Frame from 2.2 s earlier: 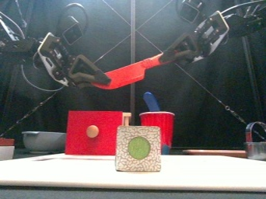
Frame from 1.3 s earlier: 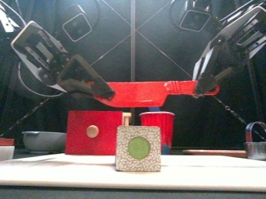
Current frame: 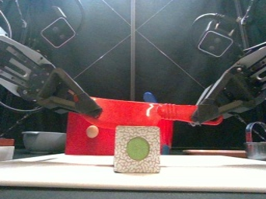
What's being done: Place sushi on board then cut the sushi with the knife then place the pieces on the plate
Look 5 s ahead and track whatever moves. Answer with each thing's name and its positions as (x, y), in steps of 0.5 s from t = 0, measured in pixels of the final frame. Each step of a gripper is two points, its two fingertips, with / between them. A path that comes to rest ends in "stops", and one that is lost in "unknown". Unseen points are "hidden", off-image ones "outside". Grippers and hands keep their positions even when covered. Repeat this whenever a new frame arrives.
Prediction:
red plastic knife: (140, 113) (142, 120) (143, 127) (142, 138) (138, 130) (140, 114) (141, 97) (143, 104) (144, 106) (145, 107) (147, 108)
toy sushi roll with green centre: (137, 149) (134, 149) (132, 149) stops
robot's left gripper: (83, 103)/(78, 101) (83, 102)/(78, 100) (81, 122)/(76, 121) (80, 134)/(75, 134) (88, 121)/(84, 120) (92, 94)/(88, 93) (84, 84)/(78, 82) (84, 94)/(78, 92) (89, 95)/(84, 93) (87, 97)/(82, 95) (86, 98)/(80, 96)
robot's right gripper: (201, 109)/(199, 110) (204, 104)/(202, 105) (208, 113)/(206, 114) (208, 130)/(206, 130) (194, 121)/(193, 122) (192, 91)/(191, 92) (219, 82)/(217, 83) (222, 89)/(219, 91) (225, 94)/(222, 95) (225, 94)/(222, 96) (227, 94)/(224, 96)

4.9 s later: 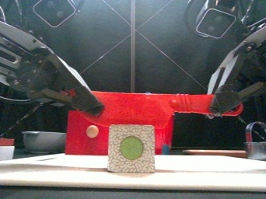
red plastic knife: (146, 108) (148, 109) (144, 107) (142, 110) (142, 123) (142, 141) (141, 132) (142, 113) (145, 93) (146, 103) (147, 105)
robot's left gripper: (86, 97)/(81, 95) (83, 110)/(77, 110) (85, 102)/(79, 100) (84, 107)/(79, 106) (82, 119)/(76, 118) (81, 137)/(75, 138) (85, 134)/(81, 135) (90, 105)/(86, 104) (83, 89)/(76, 86) (79, 96)/(71, 93) (81, 91)/(75, 89)
robot's right gripper: (227, 94)/(224, 96) (229, 99)/(227, 101) (223, 85)/(221, 87) (223, 90)/(221, 92) (227, 109)/(224, 110) (224, 121)/(222, 122) (216, 126)/(214, 126) (213, 95)/(211, 96) (234, 78)/(231, 80) (240, 86)/(237, 87) (245, 89)/(242, 90)

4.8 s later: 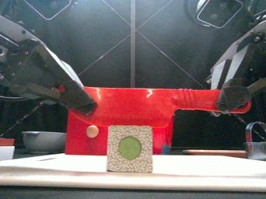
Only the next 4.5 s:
red plastic knife: (146, 106) (150, 104) (148, 106) (149, 116) (150, 127) (150, 139) (150, 135) (157, 97) (168, 74) (186, 84)
robot's left gripper: (79, 97)/(72, 94) (84, 92)/(78, 90) (85, 96)/(79, 94) (84, 106)/(78, 104) (80, 125)/(74, 125) (79, 133)/(72, 133) (79, 133)/(73, 134) (94, 84)/(89, 80) (113, 73)/(104, 60) (113, 55)/(109, 42)
robot's right gripper: (241, 88)/(238, 90) (248, 91)/(244, 92) (242, 92)/(239, 93) (243, 93)/(240, 94) (246, 111)/(243, 112) (247, 120)/(244, 121) (247, 125)/(244, 125) (240, 84)/(237, 85) (231, 72)/(229, 73) (239, 74)/(238, 75)

